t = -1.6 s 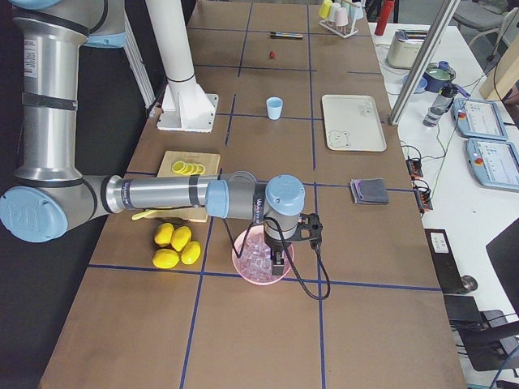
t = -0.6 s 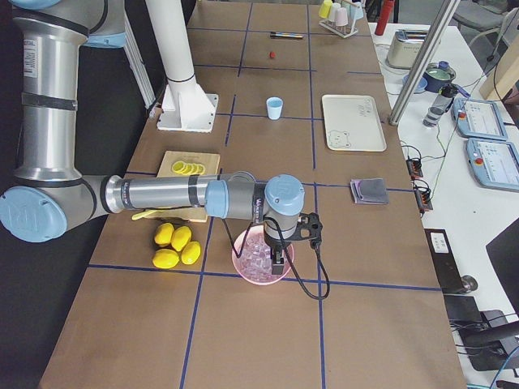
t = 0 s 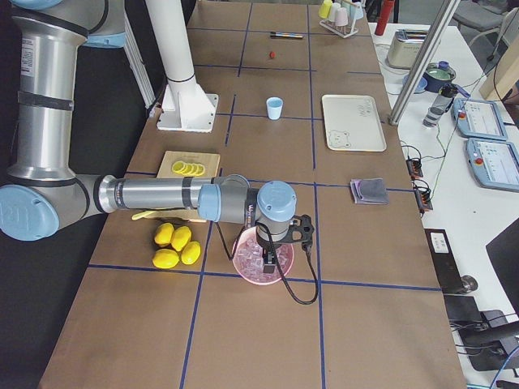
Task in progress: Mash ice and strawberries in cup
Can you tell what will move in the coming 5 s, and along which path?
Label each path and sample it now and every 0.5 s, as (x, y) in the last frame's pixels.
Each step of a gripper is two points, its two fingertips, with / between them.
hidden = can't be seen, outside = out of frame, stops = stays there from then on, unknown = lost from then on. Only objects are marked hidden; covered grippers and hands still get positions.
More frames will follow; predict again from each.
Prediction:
clear ice cube: (249, 259) (249, 259) (249, 259) (249, 259) (249, 259) (251, 255) (254, 246) (258, 227) (265, 174) (271, 122) (272, 110)
robot's right gripper: (267, 237)/(267, 266) (268, 226)/(262, 251) (265, 226)/(256, 248) (261, 233)/(252, 254) (259, 238)/(250, 258) (258, 241)/(250, 258) (258, 244)/(255, 251) (267, 213)/(265, 219) (278, 154)/(276, 160) (276, 110)/(273, 115) (274, 100)/(272, 105)

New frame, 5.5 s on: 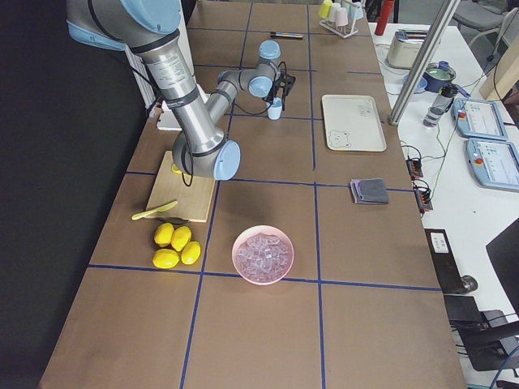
robot's right gripper: (273, 99)/(271, 104) (278, 93)/(270, 105) (286, 99)/(275, 115) (278, 155)/(271, 175) (272, 211)/(272, 235) (272, 224)/(276, 249) (267, 231)/(275, 255) (264, 235)/(272, 256) (263, 241)/(271, 261) (264, 246)/(270, 261) (268, 243)/(271, 250)

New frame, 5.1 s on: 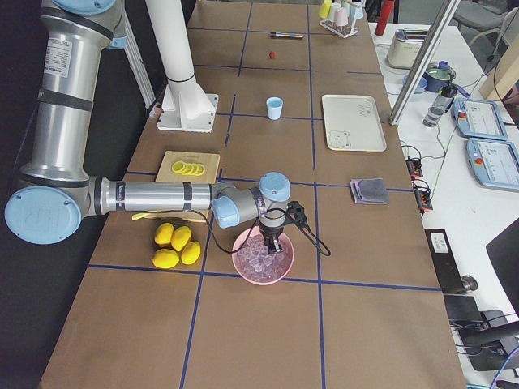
clear ice cube: (275, 251) (278, 190) (280, 129) (276, 106) hidden hidden hidden hidden hidden hidden hidden
robot's right gripper: (270, 239)/(273, 245) (280, 184)/(282, 190) (280, 124)/(279, 129) (277, 100)/(275, 104) (276, 94)/(274, 99) (276, 92)/(271, 102) (281, 92)/(273, 108) (278, 126)/(273, 145) (266, 177)/(267, 200) (253, 223)/(256, 248) (249, 239)/(252, 264)

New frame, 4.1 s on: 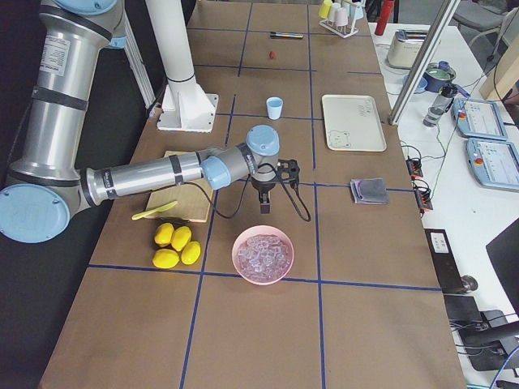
clear ice cube: (256, 270) (256, 270) (256, 270) (256, 270) (256, 270) (256, 270) (257, 269) (262, 253) (267, 238) (271, 223) (284, 173)
robot's right gripper: (264, 187)/(265, 210) (251, 228)/(255, 253) (249, 242)/(252, 266) (252, 250)/(254, 273) (253, 250)/(255, 272) (252, 251)/(254, 272) (251, 252)/(253, 271) (251, 257)/(252, 268) (253, 255)/(254, 262) (266, 221)/(267, 228) (287, 157)/(286, 163)

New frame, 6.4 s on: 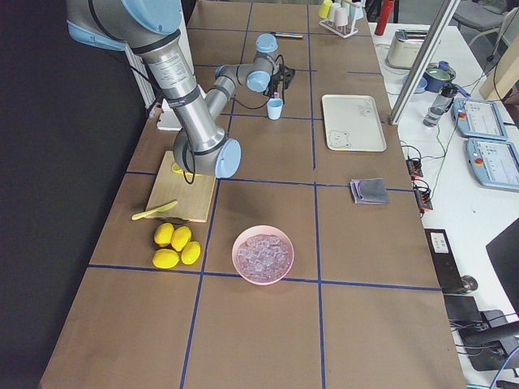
robot's left gripper: outside outside outside (284, 1)/(283, 6) (280, 27)/(277, 32) (275, 45)/(272, 52) (274, 52)/(272, 60) (274, 52)/(271, 60) (273, 53)/(271, 60) (273, 56)/(272, 59) (276, 62)/(275, 64)
robot's right gripper: (275, 94)/(273, 98) (273, 93)/(269, 100) (279, 91)/(271, 104) (286, 115)/(278, 132) (284, 156)/(280, 177) (277, 188)/(276, 212) (277, 197)/(276, 221) stops

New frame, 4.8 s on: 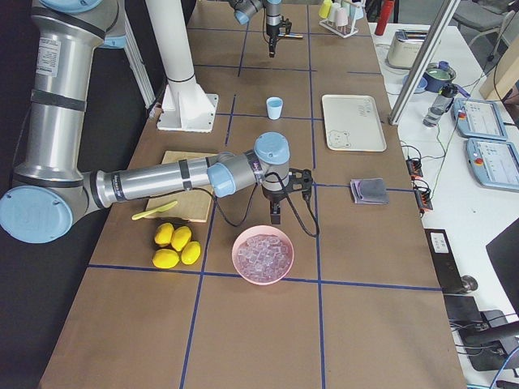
red strawberry: (272, 55) (274, 71) (275, 87) (275, 96) (275, 96) hidden hidden hidden hidden hidden hidden
robot's left gripper: (273, 58)/(272, 60) (279, 74)/(279, 75) (276, 96)/(276, 97) (275, 99)/(274, 100) (275, 98)/(274, 100) (279, 90)/(277, 93) (290, 63)/(287, 67) (299, 33)/(295, 40) (301, 22)/(299, 29) (298, 27)/(297, 33) (297, 29)/(297, 36)

